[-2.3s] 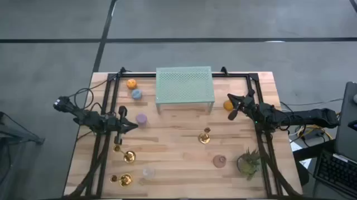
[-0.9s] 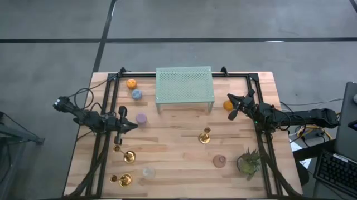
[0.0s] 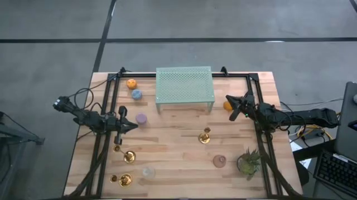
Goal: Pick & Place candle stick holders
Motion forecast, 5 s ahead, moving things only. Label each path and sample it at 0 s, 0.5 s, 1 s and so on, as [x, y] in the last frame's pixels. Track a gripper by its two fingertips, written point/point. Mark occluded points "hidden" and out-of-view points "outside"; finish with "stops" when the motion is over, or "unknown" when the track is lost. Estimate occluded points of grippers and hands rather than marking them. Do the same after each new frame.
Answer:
amber glass candle holder: [229, 104] [229, 104] [229, 104] [229, 104] [229, 104] [229, 104] [229, 104] [229, 104] [229, 103] [228, 101] [226, 97]
robot's right gripper: [225, 97]/[225, 97] [229, 99]/[231, 97] [226, 100]/[235, 96] [226, 102]/[235, 97] [227, 103]/[236, 99] [226, 103]/[236, 99] [228, 103]/[234, 100] [228, 101]/[233, 99] [228, 101]/[232, 100] [226, 100]/[230, 98] [224, 96]/[227, 94]

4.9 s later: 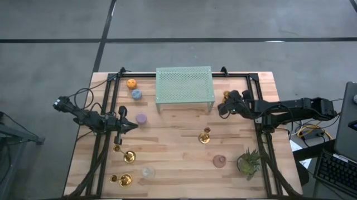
amber glass candle holder: [227, 98] [224, 87] [219, 77] [211, 72] [204, 69] stops
robot's right gripper: [224, 97]/[227, 95] [223, 87]/[226, 85] [218, 76]/[221, 74] [208, 70]/[210, 68] [202, 66]/[205, 65] [200, 67]/[203, 66] [200, 68]/[204, 66] [201, 68]/[207, 65] [204, 74]/[209, 69] [204, 92]/[208, 85] [205, 109]/[207, 100]

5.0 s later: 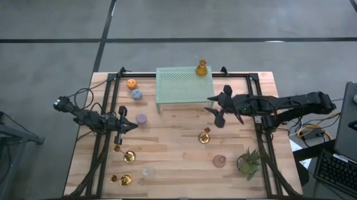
robot's right gripper: [205, 109]/[207, 100] [211, 128]/[211, 120] [222, 157]/[220, 148] [223, 165]/[222, 157] [222, 165]/[222, 156] [222, 166]/[222, 153] [224, 167]/[224, 155] [221, 166]/[222, 153] [219, 164]/[220, 153] [219, 161]/[219, 155] [218, 160]/[218, 154]

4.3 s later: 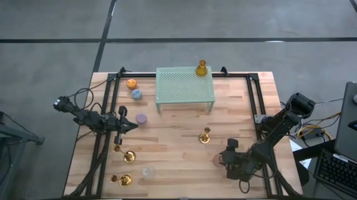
pink glass candle holder: [220, 161] [219, 158] [219, 156] [217, 137] [215, 119] [213, 100] [209, 92] [205, 84] [202, 79] stops
robot's right gripper: [219, 162]/[220, 155] [219, 161]/[219, 155] [218, 158]/[218, 152] [219, 150]/[219, 144] [215, 127]/[216, 121] [211, 98]/[213, 93] [203, 85]/[206, 81] [198, 80]/[201, 77] [199, 78]/[202, 75] stops

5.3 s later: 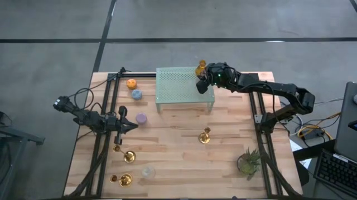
robot's right gripper: [198, 76]/[201, 73] [198, 77]/[202, 74] [196, 77]/[202, 72] [196, 75]/[204, 68] [196, 79]/[203, 70] [194, 92]/[196, 86] [198, 106]/[198, 106] [210, 117]/[210, 117] [214, 117]/[214, 117] [215, 118]/[215, 118] [218, 119]/[218, 119]

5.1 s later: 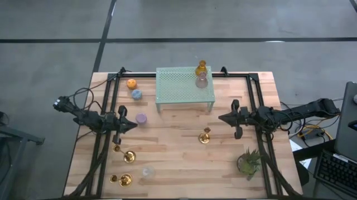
robot's left gripper: [138, 125]/[138, 126] [137, 122]/[137, 123] [138, 114]/[138, 122] [150, 132]/[149, 145] [154, 151]/[151, 164] [152, 159]/[150, 172] [149, 163]/[147, 176] [147, 163]/[145, 176] [146, 164]/[144, 176] [143, 163]/[142, 175] [146, 164]/[145, 176]

